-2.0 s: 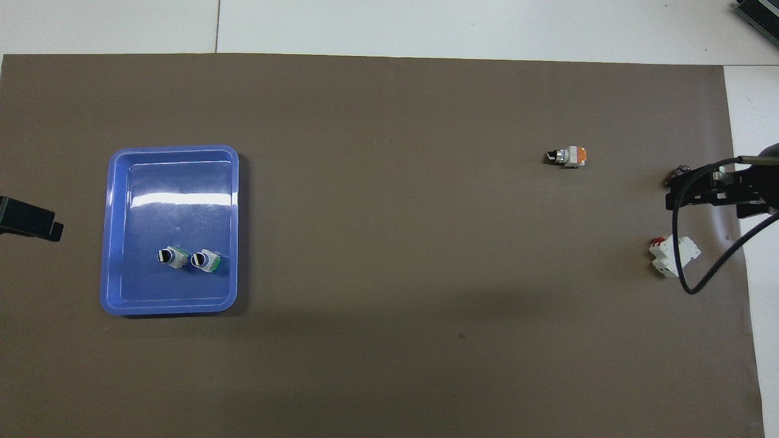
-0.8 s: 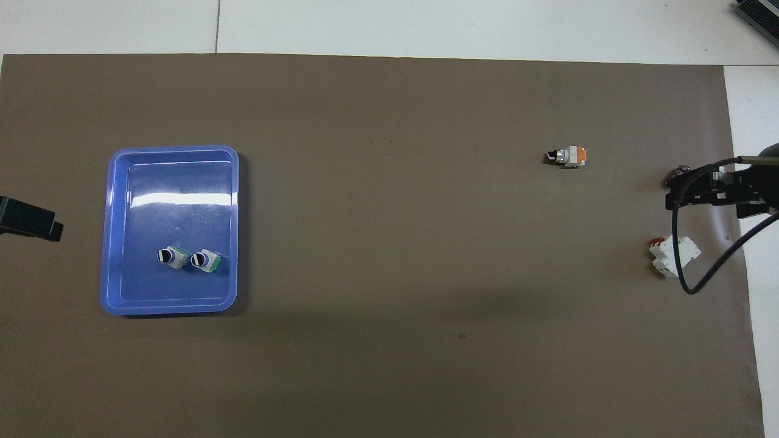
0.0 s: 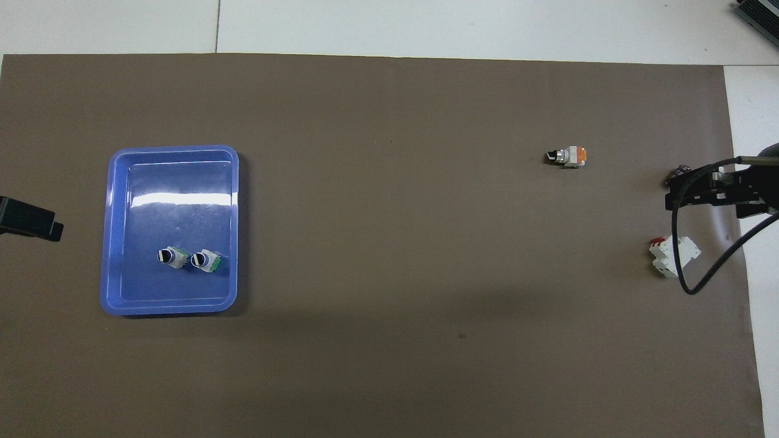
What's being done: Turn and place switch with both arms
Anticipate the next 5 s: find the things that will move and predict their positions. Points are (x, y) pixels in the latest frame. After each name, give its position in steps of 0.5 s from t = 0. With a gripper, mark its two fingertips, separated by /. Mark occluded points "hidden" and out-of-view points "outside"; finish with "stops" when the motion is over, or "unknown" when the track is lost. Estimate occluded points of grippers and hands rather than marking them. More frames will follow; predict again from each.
small rotary switch with black knob: (567, 157) (567, 157) (567, 157) (567, 157) (567, 156) (565, 154) (529, 162) (444, 182) (353, 215) (321, 221) (291, 227)
robot's left gripper: (52, 232)/outside (52, 232)/outside (52, 232)/outside (52, 232)/outside (52, 232)/outside (52, 232)/outside (52, 232)/outside (52, 232)/outside (53, 233)/outside (83, 235)/(15, 228) (138, 214)/(80, 232)
robot's right gripper: (752, 208)/(682, 200) (692, 173)/(633, 184) (619, 130)/(587, 167) (583, 127)/(576, 169) (583, 127)/(580, 168) (579, 140)/(578, 160) (538, 149)/(541, 169) (443, 170)/(445, 193) (356, 203)/(355, 232) (305, 207)/(301, 237) (297, 213)/(293, 243)

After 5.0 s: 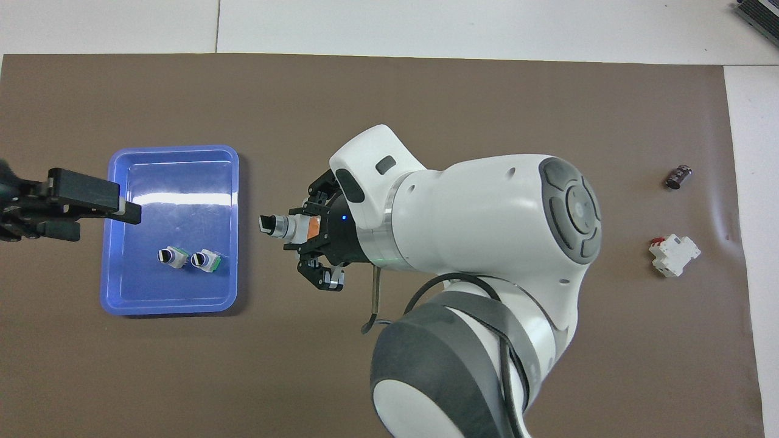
small rotary switch with black knob: (291, 227) (288, 226) (287, 226) (287, 226) (287, 226) (287, 226) (288, 224) (291, 223) (293, 220) (300, 205) (301, 206)
robot's left gripper: (135, 215)/(77, 231) (210, 200)/(161, 227) (250, 197)/(221, 233) (264, 205)/(245, 232) (267, 208)/(253, 230) (266, 212)/(257, 227) (262, 216)/(259, 221) (262, 215)/(260, 221) (266, 210)/(266, 217) (268, 197)/(270, 204) (269, 201)/(272, 206)
robot's right gripper: (297, 213)/(293, 243) (294, 212)/(290, 243) (294, 213)/(290, 243) (294, 213)/(290, 243) (294, 213)/(290, 243) (294, 213)/(290, 243) (295, 210)/(291, 240) (295, 208)/(291, 239) (301, 202)/(296, 233) (304, 189)/(298, 220) (305, 191)/(299, 221)

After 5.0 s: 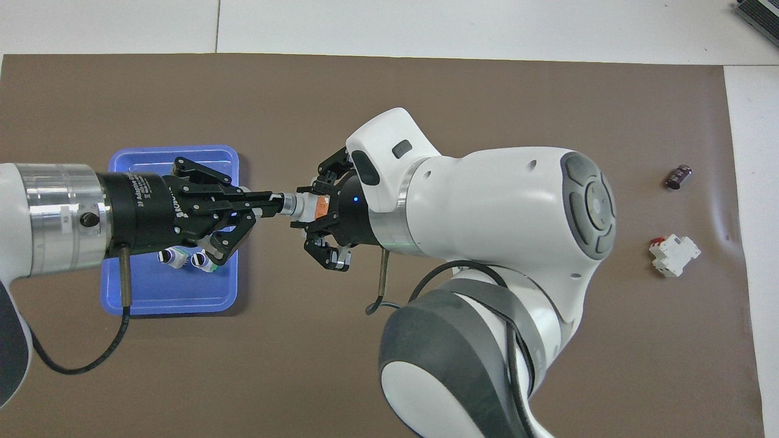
small rotary switch with black knob: (301, 206) (301, 204) (299, 204) (296, 197) (275, 188) (235, 189) (215, 198) (211, 216) (203, 222) (192, 232) (192, 233)
robot's left gripper: (269, 201)/(272, 206) (268, 200)/(272, 204) (268, 199)/(272, 203) (265, 190)/(269, 194) (244, 180)/(248, 184) (205, 186)/(208, 190) (195, 191)/(196, 196) (196, 212)/(195, 217) (191, 218)/(189, 221) (180, 231)/(176, 232) (179, 228)/(168, 229)
robot's right gripper: (305, 191)/(299, 221) (304, 190)/(299, 220) (304, 190)/(299, 220) (311, 179)/(295, 246) (347, 164)/(328, 233) (443, 143)/(421, 207) (535, 117)/(498, 172) (645, 98)/(589, 135) (738, 120)/(671, 139) (744, 170)/(674, 168) outside/(720, 194)

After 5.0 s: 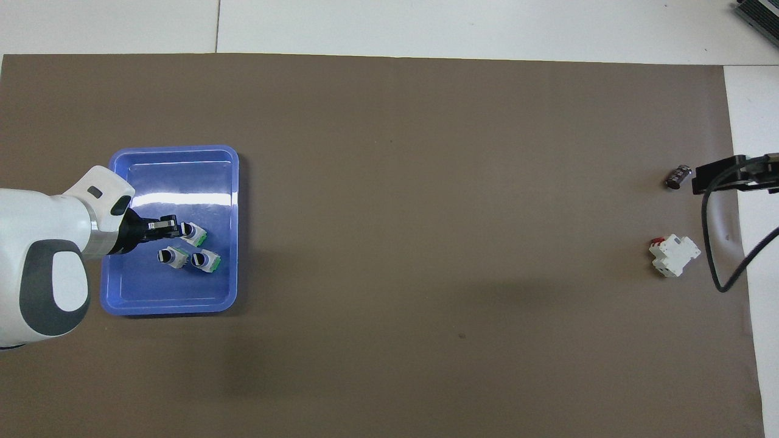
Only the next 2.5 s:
robot's left gripper: (178, 229)/(169, 230) (170, 195)/(121, 193) (127, 177)/(66, 169) (84, 200)/(15, 190) (61, 216)/outside (55, 218)/outside
robot's right gripper: outside/(719, 192) outside/(712, 203) (778, 207)/(704, 203) (776, 207)/(702, 204) stops

